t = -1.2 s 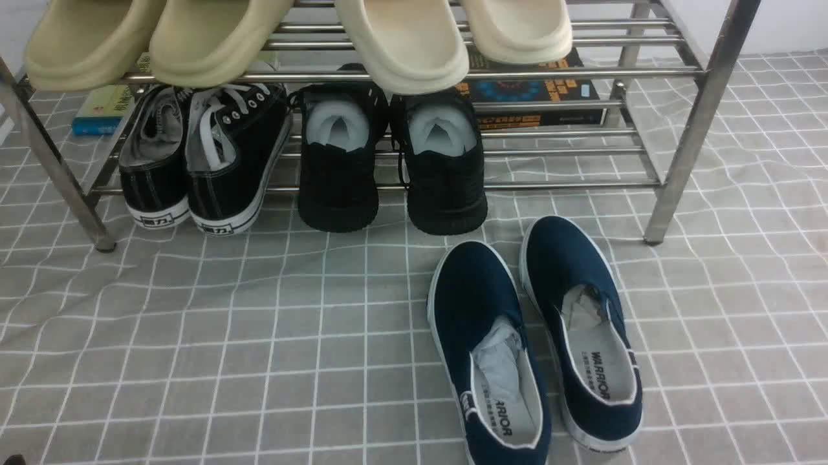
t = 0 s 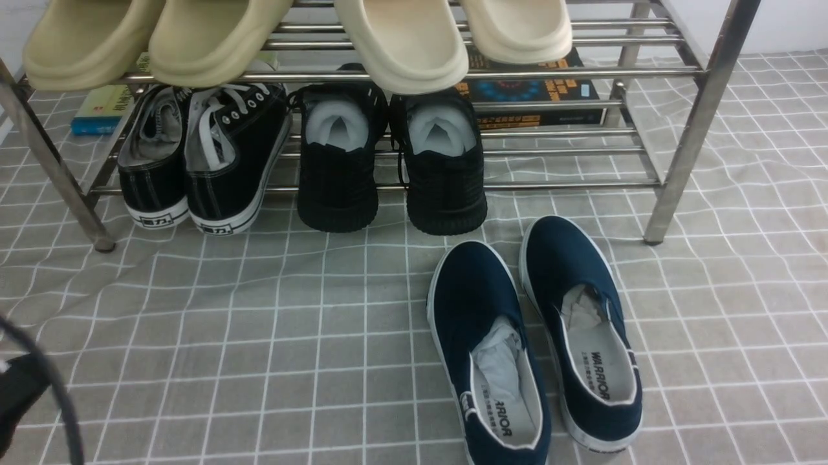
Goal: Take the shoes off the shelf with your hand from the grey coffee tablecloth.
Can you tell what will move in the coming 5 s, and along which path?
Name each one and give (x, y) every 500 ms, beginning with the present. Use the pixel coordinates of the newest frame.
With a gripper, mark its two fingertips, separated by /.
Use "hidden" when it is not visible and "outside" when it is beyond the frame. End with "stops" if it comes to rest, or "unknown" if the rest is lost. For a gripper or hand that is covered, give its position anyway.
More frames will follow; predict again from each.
black canvas sneaker with white laces: (158, 150) (158, 150) (158, 150) (158, 151) (158, 159) (138, 183) (84, 291) (99, 355) (106, 364) stops
robot's left gripper: (32, 375)/(32, 375) (38, 233)/(75, 216) (79, 171)/(131, 131) (111, 190)/(149, 159) (130, 194)/(132, 192) (93, 201)/(95, 200) outside (17, 430)/(37, 418) (112, 246)/(158, 219) (175, 171)/(212, 149) (203, 204)/(207, 202)

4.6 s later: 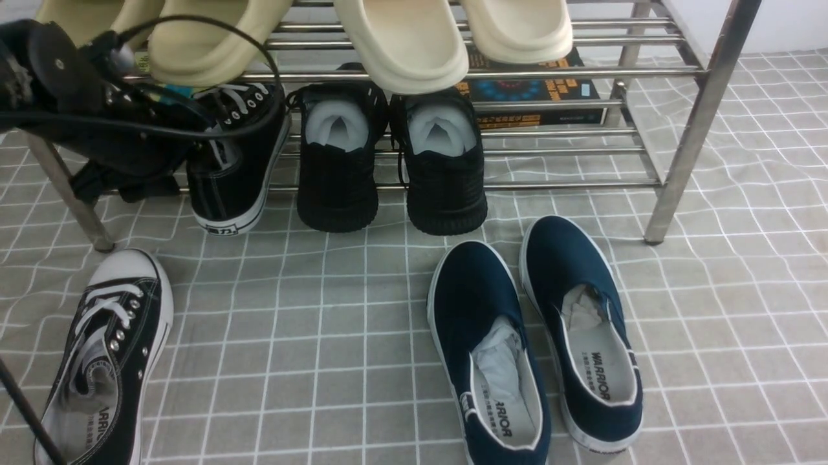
black canvas sneaker with white laces: (235, 152) (229, 168) (241, 258) (232, 332) (211, 363) (217, 360) stops
robot's left gripper: (180, 184)/(216, 163) (200, 215)/(202, 214) (143, 327)/(146, 326) (179, 393)/(181, 392) (157, 426)/(161, 423) (139, 378)/(172, 366) (109, 429)/(109, 429) (106, 461)/(107, 461) (75, 430)/(78, 430) outside outside

